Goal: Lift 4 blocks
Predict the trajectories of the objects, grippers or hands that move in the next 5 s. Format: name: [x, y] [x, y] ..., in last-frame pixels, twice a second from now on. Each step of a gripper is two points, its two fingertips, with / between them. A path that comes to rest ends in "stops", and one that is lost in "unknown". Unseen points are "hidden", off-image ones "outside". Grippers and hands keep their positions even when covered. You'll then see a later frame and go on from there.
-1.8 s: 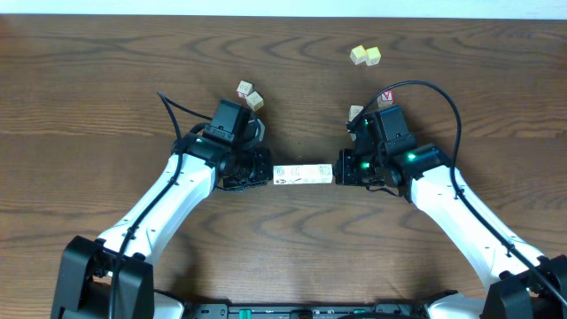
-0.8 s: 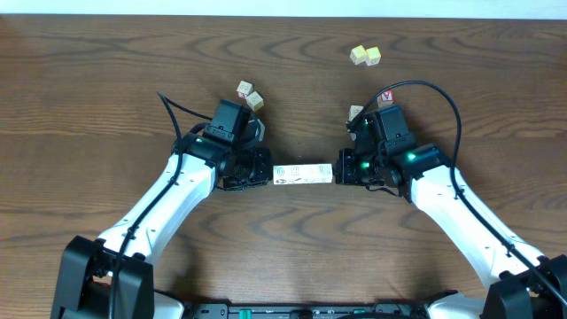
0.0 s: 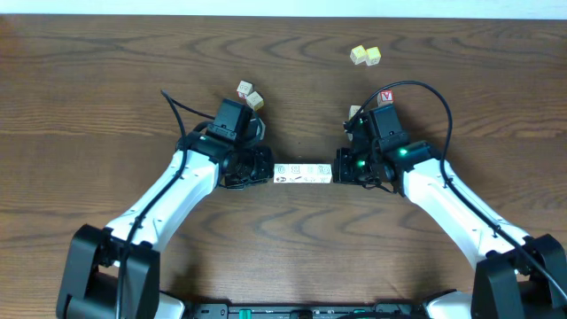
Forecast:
white picture block: [281, 173] [281, 179] [285, 184] stops
white picture block: [296, 173] [295, 178] [299, 183] stops
white picture block: [310, 174] [309, 176] [312, 182] stops
white picture block: [324, 174] [322, 175] [325, 181] [326, 184] stops
robot's left gripper: [272, 174]/[273, 174] [273, 180]/[274, 180] [277, 186]/[278, 185] [277, 187]/[278, 187] [239, 191]/[240, 191] [139, 188]/[170, 168] [134, 189]/[165, 167] stops
robot's right gripper: [330, 171]/[330, 171] [329, 172]/[329, 172] [330, 176]/[330, 176] [333, 182]/[333, 182] [376, 185]/[377, 185] [401, 191]/[453, 203] [402, 198]/[454, 210] [414, 169]/[465, 174] [427, 175]/[476, 181] stops

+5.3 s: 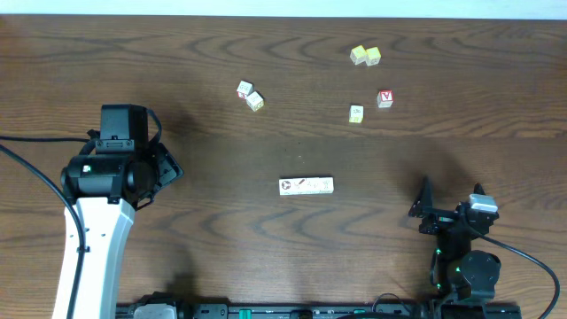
robot's left gripper: [134, 189]/[165, 167] [134, 192]/[167, 172] [136, 194]/[173, 187] [139, 177]/[175, 172] [147, 184]/[182, 179] stops

